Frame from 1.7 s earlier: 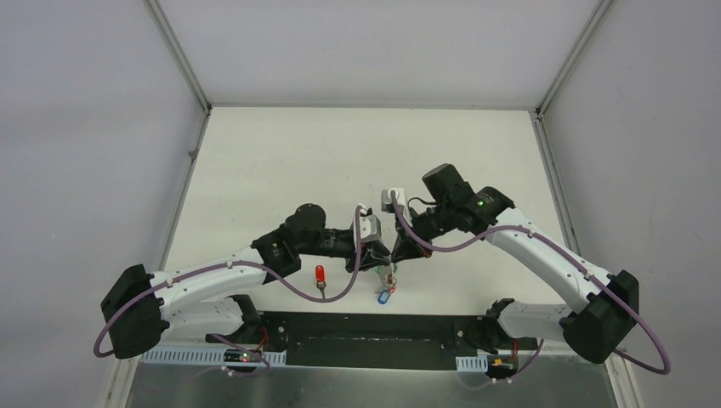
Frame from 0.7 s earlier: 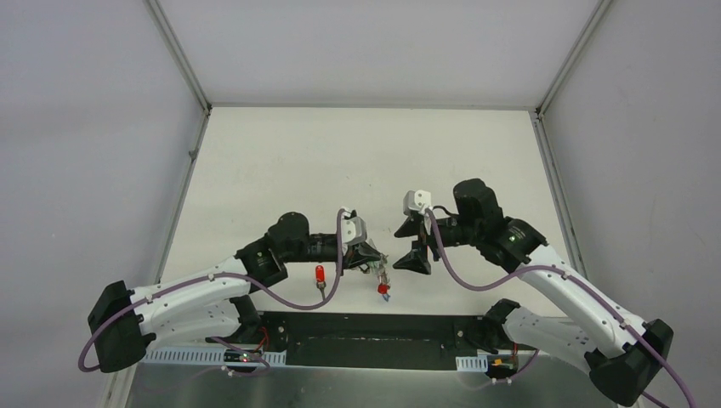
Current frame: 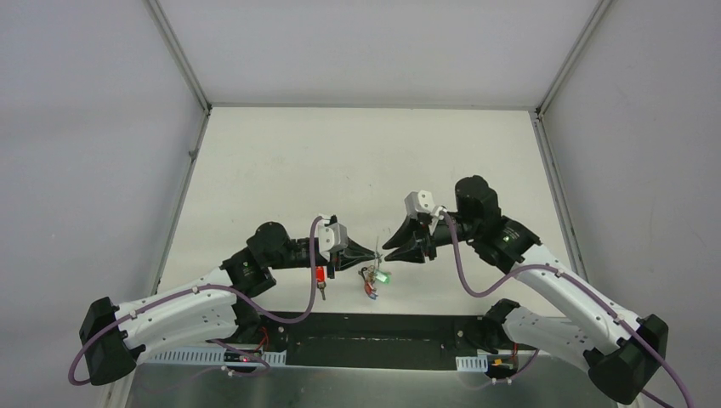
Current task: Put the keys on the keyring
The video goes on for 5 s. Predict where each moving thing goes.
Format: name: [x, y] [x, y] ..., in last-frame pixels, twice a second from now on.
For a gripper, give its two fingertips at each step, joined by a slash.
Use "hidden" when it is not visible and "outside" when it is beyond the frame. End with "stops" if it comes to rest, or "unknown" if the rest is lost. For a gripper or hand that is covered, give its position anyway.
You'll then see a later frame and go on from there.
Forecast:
robot's left gripper: [376, 254]/[376, 254] [376, 253]/[376, 253] [376, 253]/[376, 253] [376, 253]/[376, 253] [376, 252]/[376, 252] [376, 252]/[376, 252] [376, 252]/[376, 252] [369, 241]/[371, 255] [382, 247]/[383, 260] [390, 255]/[391, 262] [394, 257]/[394, 257]
robot's right gripper: [384, 258]/[382, 248] [381, 259]/[380, 255] [380, 258]/[380, 257] [381, 265]/[379, 252] [383, 261]/[381, 245] [378, 256]/[377, 250] [376, 254]/[376, 254] [381, 258]/[381, 258] [392, 257]/[392, 257] stops

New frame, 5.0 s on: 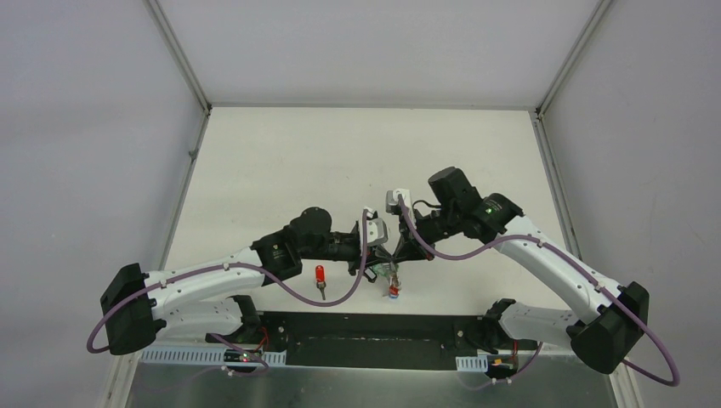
robot's left gripper: [394, 257]/[394, 257] [387, 256]/[387, 256] [382, 252]/[382, 252] [379, 250]/[379, 250] [379, 249]/[379, 249] [378, 248]/[379, 252] [373, 243]/[375, 260] [386, 255]/[387, 270] [394, 261]/[394, 269] stops
robot's right gripper: [393, 259]/[393, 259] [392, 264]/[394, 237] [386, 262]/[389, 229] [385, 259]/[383, 245] [382, 255]/[381, 251] [382, 255]/[381, 255] [388, 260]/[388, 260] [398, 268]/[398, 268] [397, 268]/[397, 268] [397, 268]/[397, 268] [399, 275]/[397, 256]

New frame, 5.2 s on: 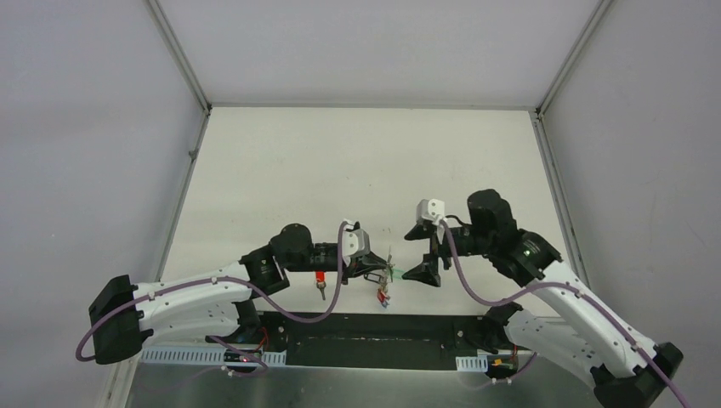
robot's left gripper: [388, 263]/[388, 263] [380, 253]/[380, 253] [381, 253]/[381, 253] [382, 254]/[382, 254] [382, 254]/[382, 254] [382, 255]/[382, 255] [382, 254]/[382, 254] [382, 254]/[382, 254] [382, 254]/[382, 254] [382, 254]/[382, 254] [376, 244]/[379, 259]
robot's right gripper: [402, 274]/[404, 239] [396, 262]/[395, 234] [394, 258]/[391, 246] [389, 257]/[388, 252] [388, 257]/[388, 256] [388, 259]/[388, 258] [392, 269]/[387, 244] [391, 261]/[388, 246] [386, 260]/[383, 252] [383, 257]/[383, 256] [388, 261]/[387, 260]

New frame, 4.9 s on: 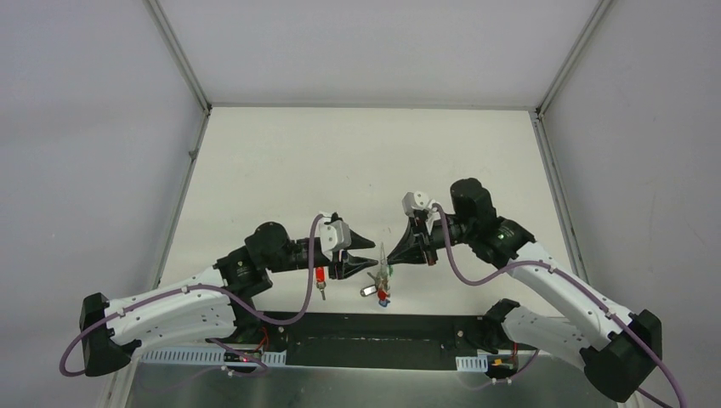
robot's left gripper: [376, 244]/[379, 259] [385, 251]/[387, 265] [400, 255]/[401, 262] [402, 261]/[402, 265] [402, 265]/[402, 265] [388, 262]/[388, 262] stops
robot's right gripper: [387, 260]/[387, 260] [397, 260]/[397, 260] [401, 263]/[401, 263] [401, 263]/[401, 263] [401, 265]/[400, 259] [403, 275]/[400, 241] [394, 265]/[391, 253] [393, 260]/[392, 259] [393, 261]/[393, 260] [391, 261]/[391, 261] [399, 270]/[399, 234]

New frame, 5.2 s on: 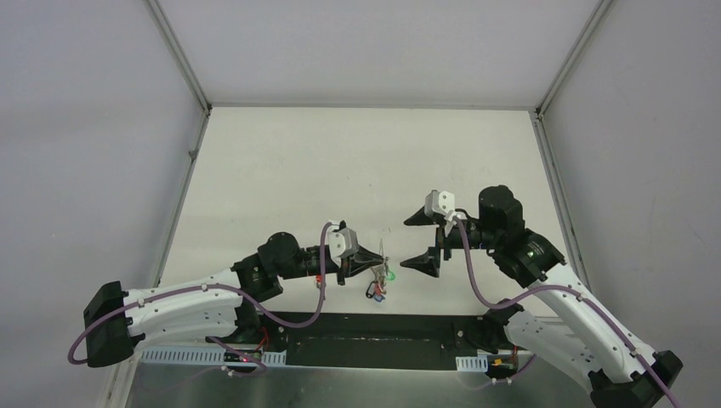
metal keyring with tagged keys: [382, 269] [391, 249] [401, 228] [410, 207] [396, 221] [382, 236] [381, 241] stops
robot's left gripper: [384, 258]/[384, 258] [389, 239]/[389, 239] [403, 210]/[403, 210] [409, 187]/[409, 187] [392, 230]/[392, 230] [376, 255]/[376, 255] [339, 238]/[362, 253] [339, 234]/[368, 243] [347, 242]/[375, 243] [358, 233]/[384, 228] [377, 229]/[397, 224]
robot's right gripper: [400, 262]/[404, 224] [395, 241]/[411, 214] [407, 222]/[432, 205] [416, 214]/[445, 200] [411, 219]/[438, 206] [406, 221]/[433, 209] [405, 226]/[433, 219] [402, 235]/[430, 234] [398, 243]/[426, 242] [397, 248]/[424, 248] [394, 254]/[420, 258]

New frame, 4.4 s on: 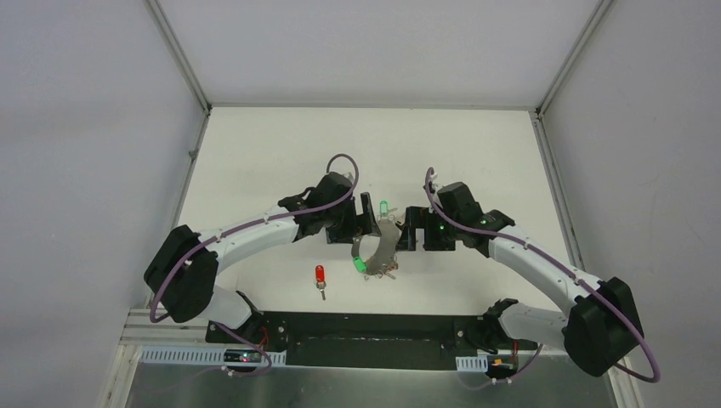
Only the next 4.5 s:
robot's left gripper: [355, 237]/[381, 233] [374, 227]/[396, 222] [384, 234]/[399, 230] [398, 237]/[405, 237] [400, 235]/[404, 235] [398, 238]/[403, 239] [393, 238]/[400, 239] [395, 234]/[401, 234] [398, 241]/[400, 241] [395, 245]/[398, 245]
robot's right gripper: [397, 247]/[424, 247] [394, 252]/[420, 256] [400, 251]/[422, 260] [415, 245]/[432, 257] [416, 248]/[432, 260] [416, 248]/[431, 260] [414, 243]/[424, 251] [404, 236]/[409, 240] [395, 236]/[400, 239] [396, 232]/[400, 236]

